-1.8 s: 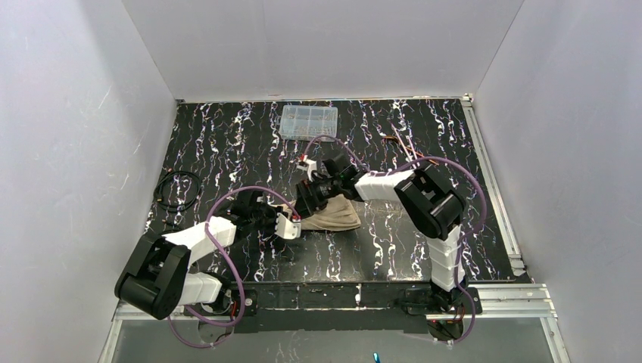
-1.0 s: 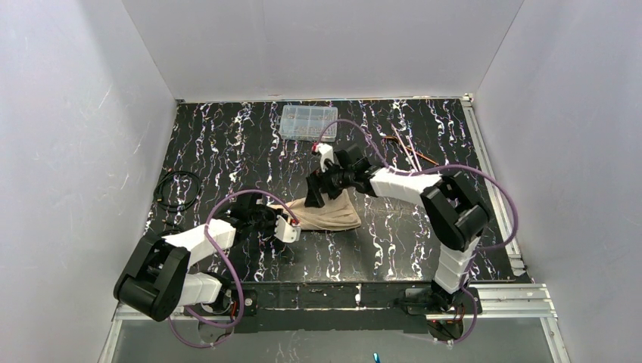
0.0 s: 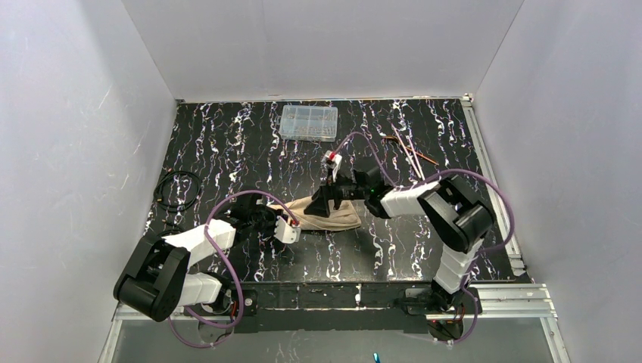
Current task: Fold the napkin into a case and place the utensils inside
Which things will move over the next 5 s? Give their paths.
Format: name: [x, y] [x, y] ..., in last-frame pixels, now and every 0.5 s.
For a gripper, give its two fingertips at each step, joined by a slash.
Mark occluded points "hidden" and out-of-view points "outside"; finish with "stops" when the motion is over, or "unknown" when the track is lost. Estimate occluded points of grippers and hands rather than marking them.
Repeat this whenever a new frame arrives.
right gripper: [305, 212]/[327, 216] [299, 218]/[315, 221] [301, 218]/[311, 221] [306, 217]/[315, 219] [306, 214]/[314, 215] [304, 211]/[311, 212] stops

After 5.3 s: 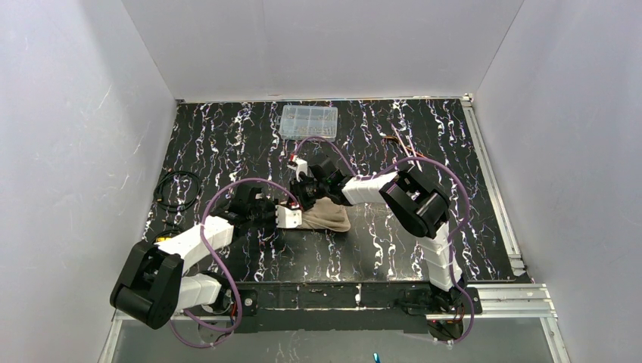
beige cloth napkin: [316, 215] [315, 216] [315, 210] [313, 207] [311, 207] [310, 207] [307, 207] [303, 208] [303, 209] [300, 211] [298, 213]
left gripper: [280, 219]/[280, 209] [280, 220]/[280, 211] [278, 215]/[276, 207] [277, 214]/[274, 207] [277, 216]/[273, 209] [277, 216]/[273, 209] [277, 216]/[273, 209] [275, 219]/[271, 212] [273, 224]/[270, 217] [273, 226]/[282, 209] [265, 225]/[287, 219]
right gripper: [300, 209]/[307, 211] [301, 209]/[308, 211] [302, 203]/[315, 201] [326, 210]/[342, 214] [341, 219]/[361, 231] [331, 225]/[345, 235] [328, 208]/[336, 213] [322, 198]/[330, 198] stops

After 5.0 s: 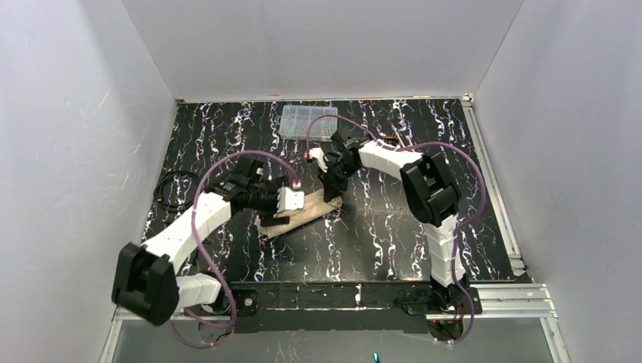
left gripper: [265, 225]/[288, 220] [284, 218]/[304, 211] [287, 219]/[303, 216] [285, 214]/[299, 217] [283, 210]/[298, 212] [284, 207]/[298, 209] [285, 205]/[298, 207] stops
right gripper: [325, 201]/[333, 199] [324, 206]/[333, 203] [323, 211]/[333, 208] [319, 212]/[329, 210] stops

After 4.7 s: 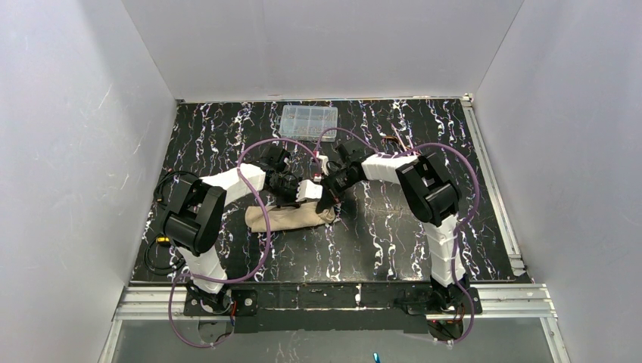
left gripper: [289, 205]/[299, 207] [289, 206]/[299, 208] [289, 206]/[299, 208] [290, 204]/[300, 206] [289, 198]/[301, 199] [282, 203]/[299, 205] [281, 216]/[298, 220] [280, 216]/[296, 219] stops
right gripper: [317, 212]/[326, 208] [318, 210]/[327, 206] [320, 206]/[329, 203] [322, 203]/[332, 200] [319, 206]/[331, 202] [321, 205]/[332, 202] [323, 204]/[333, 202] [324, 196]/[335, 195] [327, 200]/[342, 200] [327, 206]/[345, 209] [325, 204]/[342, 208]

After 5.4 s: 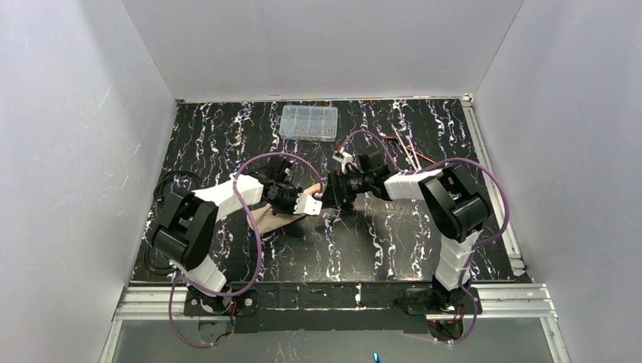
left gripper: [278, 212]/[293, 214] [278, 212]/[293, 214] [278, 212]/[293, 214] [278, 212]/[293, 214] [278, 212]/[293, 214] [278, 212]/[293, 213] [278, 211]/[293, 212] [270, 204]/[282, 205] [256, 208]/[265, 210] [257, 214]/[267, 216] [256, 214]/[267, 216]
right gripper: [323, 202]/[340, 207] [332, 176]/[349, 182] [332, 165]/[344, 169] [326, 186]/[340, 189] [323, 192]/[334, 195] [322, 194]/[334, 197] [323, 195]/[334, 198] [305, 200]/[323, 198] [289, 206]/[309, 204] [280, 217]/[301, 215] [276, 216]/[297, 214]

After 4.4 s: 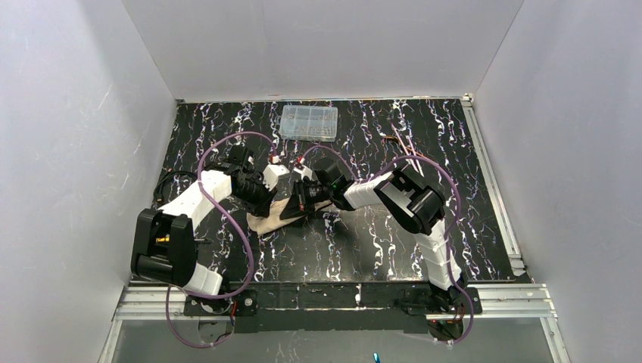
left gripper: [257, 214]/[267, 216] [256, 214]/[267, 216] [256, 202]/[278, 180] [251, 198]/[271, 177] [260, 222]/[281, 202] [260, 218]/[274, 206] [260, 216]/[270, 209] [261, 216]/[270, 209] [260, 218]/[269, 212] stops
right gripper: [281, 218]/[302, 216] [276, 216]/[298, 214] [276, 220]/[299, 217] [276, 221]/[299, 217] [276, 221]/[299, 217] [275, 221]/[299, 217] [275, 220]/[298, 216] [274, 220]/[297, 216] [276, 209]/[297, 207] [297, 188]/[306, 192] [288, 199]/[306, 197]

